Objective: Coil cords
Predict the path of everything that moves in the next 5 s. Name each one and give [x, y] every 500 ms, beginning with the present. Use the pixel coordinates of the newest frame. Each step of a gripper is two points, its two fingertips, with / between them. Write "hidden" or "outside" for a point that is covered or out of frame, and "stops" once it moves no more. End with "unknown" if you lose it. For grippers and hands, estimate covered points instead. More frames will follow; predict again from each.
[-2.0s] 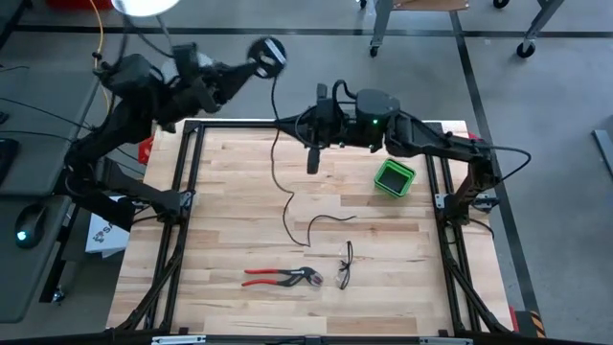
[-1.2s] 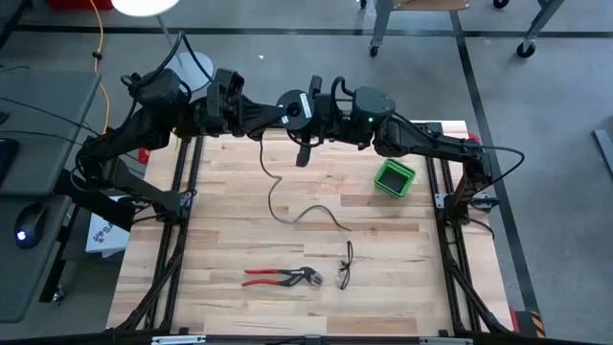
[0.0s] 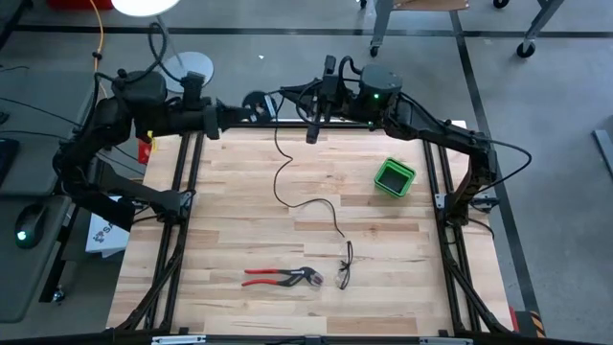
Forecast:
black cable spool: [259, 107] [260, 79] [259, 66] [248, 64] [250, 64] [258, 66] [287, 90] [295, 116] [272, 133] [261, 115] [253, 82]
black cord: [281, 171] [287, 168] [298, 170] [295, 168] [291, 168] [289, 168] [283, 176] [279, 173] [287, 172] [290, 163] [293, 149]
robot's left gripper: [253, 110]/[253, 110] [251, 83]/[251, 83] [252, 69]/[252, 69] [240, 70]/[240, 70] [243, 70]/[243, 70] [252, 66]/[252, 66] [285, 95]/[285, 95] [286, 118]/[286, 118] [265, 134]/[265, 134] [255, 115]/[255, 115] [246, 77]/[246, 77]
robot's right gripper: [280, 93]/[280, 93] [279, 98]/[279, 98] [278, 119]/[281, 107] [280, 114]/[284, 102] [280, 114]/[282, 105] [274, 125]/[274, 125] [269, 123]/[269, 123] [271, 109]/[271, 109] [274, 100]/[274, 100] [278, 98]/[278, 98] [282, 95]/[282, 94]

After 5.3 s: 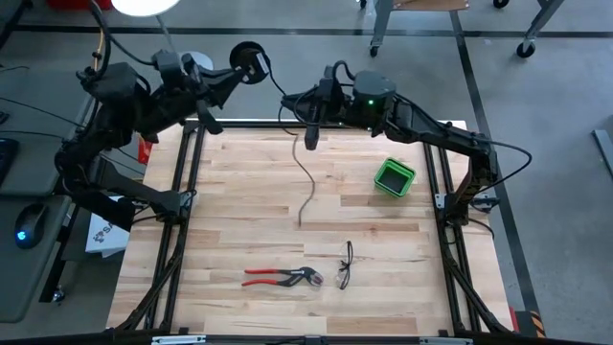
black cable spool: [249, 62] [255, 70] [272, 78] [266, 70] [265, 69] [286, 80] [296, 99] [289, 117] [277, 110] [267, 88] [256, 67]
black cord: [294, 140] [293, 146] [318, 153] [313, 149] [309, 149] [293, 162] [279, 161] [286, 154] [292, 148] [290, 139] [288, 129]
robot's left gripper: [244, 70]/[244, 70] [248, 76]/[248, 76] [266, 83]/[266, 83] [260, 75]/[260, 75] [259, 75]/[259, 75] [273, 76]/[273, 76] [290, 99]/[290, 99] [285, 125]/[285, 125] [263, 116]/[263, 116] [260, 90]/[260, 90] [255, 66]/[255, 66]
robot's right gripper: [282, 102]/[283, 100] [288, 111]/[295, 95] [291, 113]/[298, 97] [295, 108]/[302, 96] [296, 106]/[299, 100] [280, 122]/[280, 122] [273, 113]/[273, 113] [277, 94]/[277, 94] [288, 84]/[288, 84] [294, 83]/[294, 83] [292, 89]/[294, 85]

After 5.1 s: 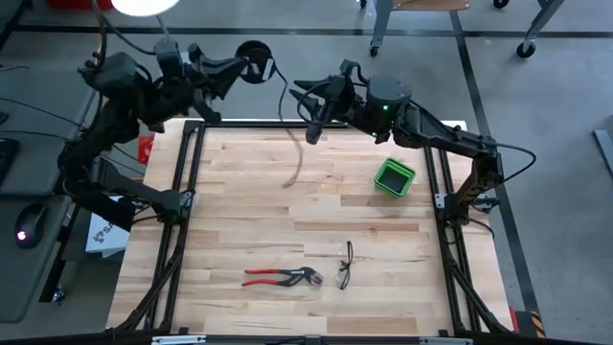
black cable spool: [254, 62] [254, 60] [254, 57] [254, 55] [256, 53] [259, 51] [269, 54] [285, 68] [298, 94] [291, 113] [280, 122]
black cord: [287, 127] [286, 125] [285, 122] [284, 120] [285, 124] [286, 127] [279, 141] [267, 152] [265, 152] [268, 146] [276, 143]
robot's left gripper: [251, 61]/[251, 61] [250, 57]/[250, 57] [245, 53]/[245, 53] [244, 51]/[244, 51] [242, 48]/[242, 48] [248, 47]/[248, 47] [246, 45]/[246, 45] [277, 57]/[277, 57] [289, 83]/[289, 83] [290, 111]/[290, 111] [269, 119]/[269, 119]
robot's right gripper: [290, 92]/[294, 85] [286, 106]/[292, 93] [287, 110]/[293, 96] [294, 104]/[296, 99] [295, 99]/[296, 96] [294, 101]/[295, 98] [295, 102]/[295, 100] [273, 120]/[273, 120] [272, 107]/[272, 107] [274, 93]/[274, 93] [278, 90]/[278, 90]

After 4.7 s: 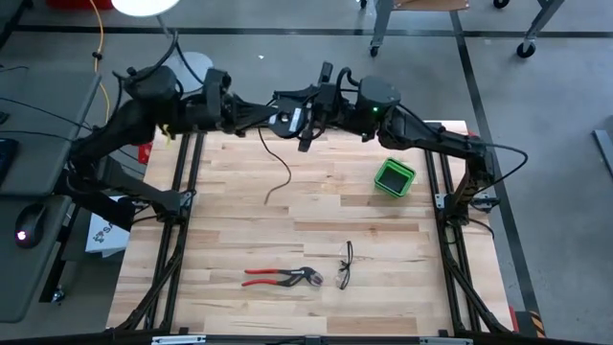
black cable spool: [286, 119] [276, 124] [267, 107] [263, 79] [255, 71] [242, 80] [257, 85] [253, 81] [252, 78] [261, 77] [280, 90]
black cord: [268, 144] [282, 142] [281, 138] [283, 126] [289, 112] [288, 113] [296, 127] [296, 116] [291, 123] [277, 133] [259, 140]
robot's left gripper: [278, 116]/[278, 116] [266, 122]/[266, 122] [260, 105]/[260, 105] [256, 76]/[256, 76] [251, 73]/[251, 73] [231, 81]/[231, 81] [248, 86]/[248, 86] [243, 82]/[243, 82] [242, 80]/[242, 80] [249, 69]/[249, 70] [276, 85]/[276, 85]
robot's right gripper: [276, 92]/[276, 92] [279, 89]/[279, 89] [283, 85]/[283, 85] [284, 85]/[285, 83] [286, 103]/[292, 90] [289, 110]/[294, 95] [290, 114]/[294, 100] [291, 112]/[294, 103] [291, 113]/[291, 113] [278, 128]/[278, 128] [261, 122]/[261, 122]

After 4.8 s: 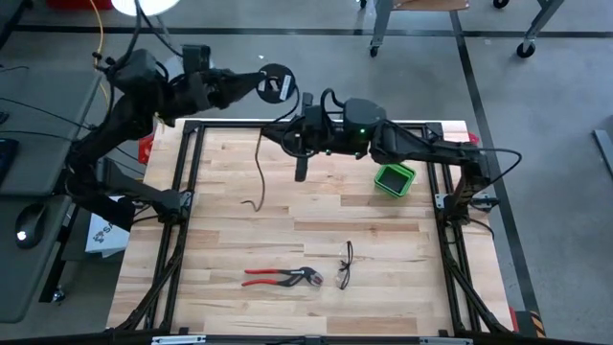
black cable spool: [275, 83] [288, 100] [274, 80] [266, 81] [257, 82] [250, 74] [242, 63] [244, 60] [248, 58] stops
black cord: [261, 141] [258, 140] [294, 148] [284, 147] [273, 146] [285, 143] [277, 137] [277, 134] [280, 133] [277, 130] [287, 133]
robot's left gripper: [265, 75]/[265, 75] [279, 92]/[279, 92] [263, 72]/[263, 72] [253, 71]/[253, 71] [243, 77]/[243, 77] [240, 71]/[240, 71] [230, 60]/[230, 60] [231, 59]/[231, 59] [233, 56]/[233, 56] [234, 52]/[234, 52] [237, 53]/[237, 53]
robot's right gripper: [262, 132]/[262, 131] [262, 113]/[262, 113] [260, 122]/[260, 122] [261, 136]/[261, 136] [278, 128]/[281, 116] [281, 118]/[287, 102] [281, 112]/[287, 100] [279, 110]/[282, 101] [280, 103]/[284, 93] stops

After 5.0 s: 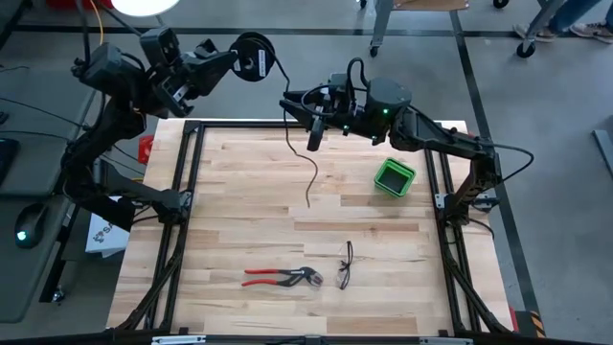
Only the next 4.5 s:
black cable spool: [252, 57] [250, 46] [280, 65] [303, 86] [295, 108] [278, 126] [266, 126] [259, 100] [254, 84] [254, 85]
black cord: [287, 133] [284, 123] [279, 132] [276, 142] [281, 146] [284, 144] [290, 142] [289, 139] [280, 136] [273, 125]
robot's left gripper: [237, 53]/[237, 53] [238, 44]/[238, 44] [281, 56]/[281, 56] [293, 77]/[293, 77] [291, 109]/[291, 109] [265, 119]/[265, 119] [260, 127]/[260, 127] [252, 102]/[252, 102] [249, 88]/[249, 88] [245, 88]/[245, 88]
robot's right gripper: [281, 101]/[284, 95] [281, 100]/[281, 100] [269, 107]/[269, 107] [271, 97]/[271, 97] [271, 93]/[271, 93] [271, 93]/[271, 93] [273, 91]/[273, 91] [274, 90]/[274, 90] [274, 97]/[275, 94] [275, 109]/[281, 96]

